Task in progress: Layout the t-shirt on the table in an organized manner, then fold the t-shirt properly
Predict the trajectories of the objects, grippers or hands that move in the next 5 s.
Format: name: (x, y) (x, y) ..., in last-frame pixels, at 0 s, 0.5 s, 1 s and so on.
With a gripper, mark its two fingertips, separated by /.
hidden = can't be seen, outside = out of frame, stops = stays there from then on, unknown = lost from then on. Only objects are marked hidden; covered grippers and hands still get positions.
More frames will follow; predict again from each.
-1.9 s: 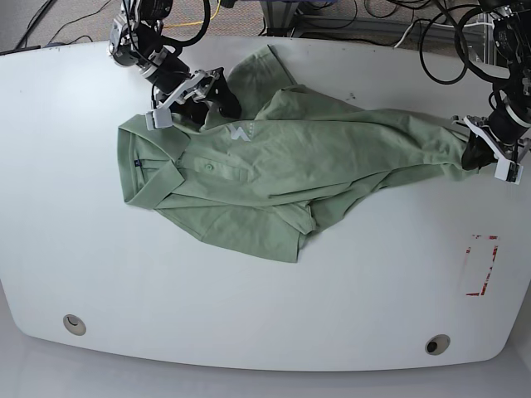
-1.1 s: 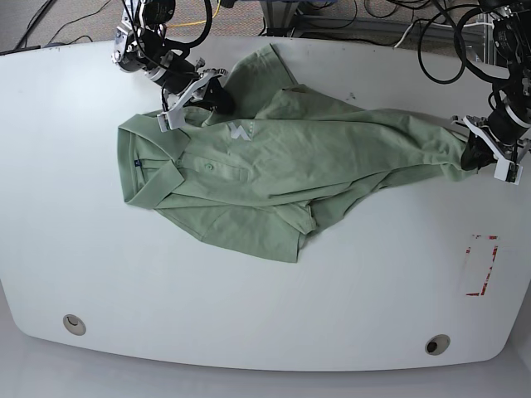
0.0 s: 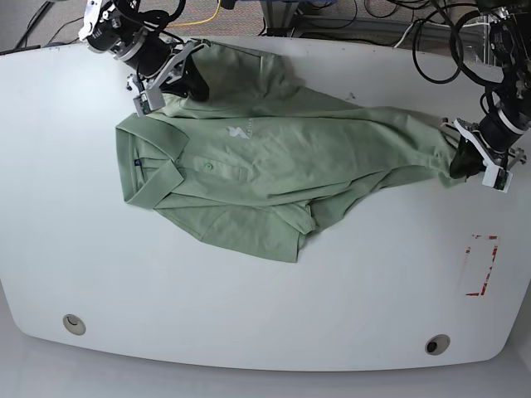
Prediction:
green polo shirt: (270, 155) (277, 184) (284, 212) (270, 269) (285, 331) (296, 351) (285, 348) (274, 345) (272, 334) (272, 313) (278, 290)
robot's left gripper: (454, 182)/(453, 182) (465, 244)/(463, 244) (457, 306)/(456, 306) (474, 380)/(472, 380) outside outside outside outside outside outside (482, 391)/(481, 391)
robot's right gripper: (203, 99)/(202, 99) (165, 157)/(165, 157) (134, 223)/(133, 223) (91, 298)/(90, 298) (58, 379)/(57, 379) outside outside outside outside (36, 394)/(35, 395) (81, 372)/(80, 372)

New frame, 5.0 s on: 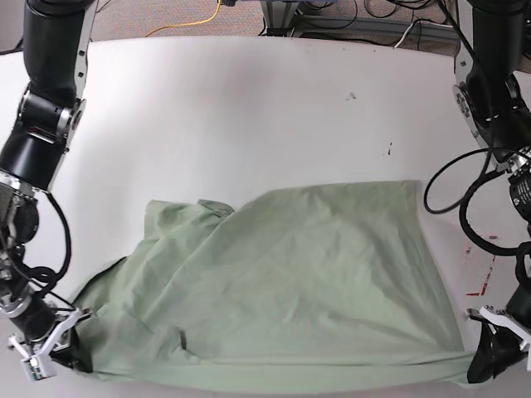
green polo shirt: (278, 290) (285, 269) (286, 254) (291, 260) (294, 253) stops
robot's left gripper: (482, 391)/(481, 391) (464, 341)/(463, 341) (448, 315)/(447, 315) (472, 330)/(460, 330) (512, 340)/(479, 337) (520, 289)/(487, 287) (497, 248)/(467, 246) (490, 235)/(460, 233) (489, 234)/(458, 231) (482, 222)/(454, 221) (456, 213)/(430, 215)
robot's right gripper: (81, 372)/(80, 372) (130, 335)/(129, 335) (160, 319)/(159, 319) (202, 373)/(159, 378) (175, 326)/(131, 337) (165, 249)/(122, 256) (179, 235)/(142, 236) (183, 237)/(149, 234) (195, 240)/(163, 237) (185, 233)/(184, 233) (185, 233)/(183, 233)

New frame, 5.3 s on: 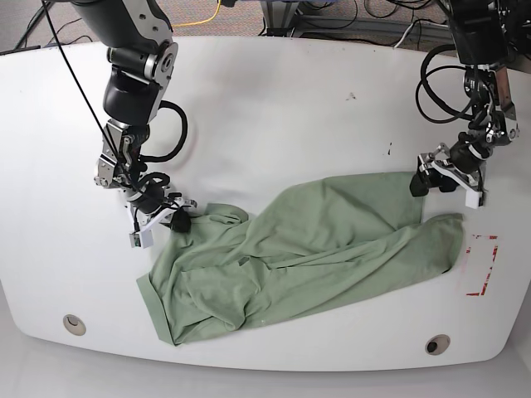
green polo shirt: (294, 253) (294, 253) (294, 253) (288, 246) (282, 240) (285, 238) (300, 246) (290, 291) (298, 342) (329, 372) (317, 377)
robot's left gripper: (442, 196)/(418, 199) (423, 197)/(399, 199) (402, 194)/(398, 194) (403, 201)/(399, 201) (400, 204)/(400, 204) (415, 237)/(415, 237) (445, 306)/(444, 306) outside outside outside outside
robot's right gripper: (185, 233)/(183, 233) (185, 233)/(183, 233) (180, 237)/(179, 237) (174, 239)/(173, 239) (170, 224)/(169, 224) (154, 216)/(153, 216) (124, 250)/(122, 250) (82, 333)/(80, 333) outside outside outside

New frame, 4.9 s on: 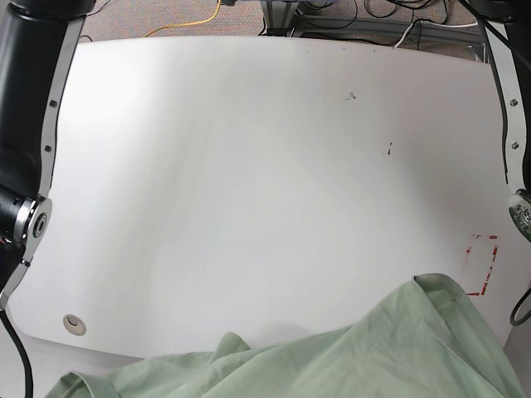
green polo shirt: (332, 383) (276, 359) (195, 291) (184, 272) (183, 269) stops
robot's left gripper: outside outside outside (458, 355)/(458, 355) (387, 268)/(367, 264) (331, 236)/(310, 233) (302, 247)/(282, 248) (301, 259)/(282, 265) (296, 261)/(284, 267) (293, 262)/(289, 264) (285, 256)/(284, 256)
robot's right gripper: outside outside (31, 386)/(29, 386) (60, 306)/(59, 306) (76, 277)/(74, 278) (81, 265)/(80, 266) (90, 259)/(88, 259) (91, 260)/(89, 261) (95, 260)/(94, 260) stops

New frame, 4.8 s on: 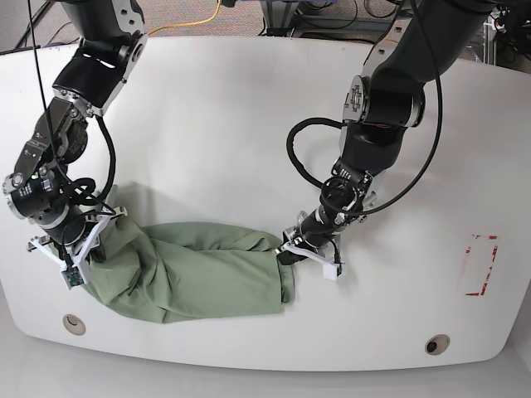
green polo shirt: (183, 267) (183, 267) (183, 267) (183, 267) (183, 267) (183, 267) (183, 267) (183, 265) (199, 255) (233, 242) (256, 231)
robot's left gripper: (287, 259)/(286, 259) (273, 235)/(272, 235) (286, 213)/(286, 213) (268, 227)/(256, 231) (284, 238)/(266, 249) (282, 251)/(264, 261) (274, 255)/(270, 257) (256, 255)/(255, 255) (297, 247)/(297, 247) (366, 231)/(366, 231) (417, 213)/(417, 213)
robot's right gripper: (100, 260)/(98, 260) (100, 260)/(98, 260) (99, 260)/(98, 260) (104, 260)/(102, 260) (103, 260)/(102, 260) (104, 260)/(102, 260) (104, 260)/(102, 260) (104, 260)/(102, 261) (104, 261)/(102, 262) (116, 248)/(115, 248) (128, 237)/(126, 238)

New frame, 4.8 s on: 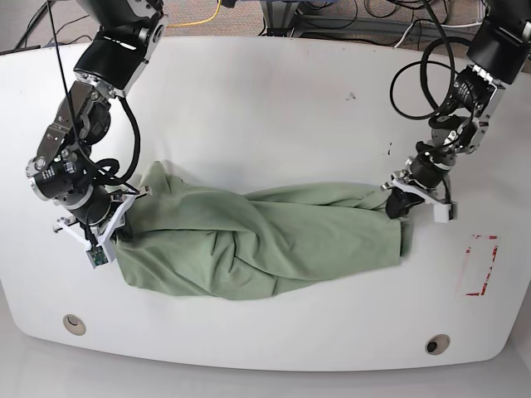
green polo shirt: (250, 235) (263, 228) (277, 220) (286, 216) stops
robot's left gripper: (398, 221)/(398, 221) (425, 209)/(424, 209) (455, 203)/(451, 205) (465, 192)/(453, 197) (444, 203)/(433, 209) (451, 198)/(439, 206) (451, 185)/(440, 193) (447, 183)/(435, 191) (438, 185)/(427, 193) (435, 192)/(423, 200) (436, 202)/(425, 210)
robot's right gripper: (127, 239)/(125, 239) (129, 233)/(128, 234) (130, 233)/(128, 234) (136, 233)/(134, 233) stops

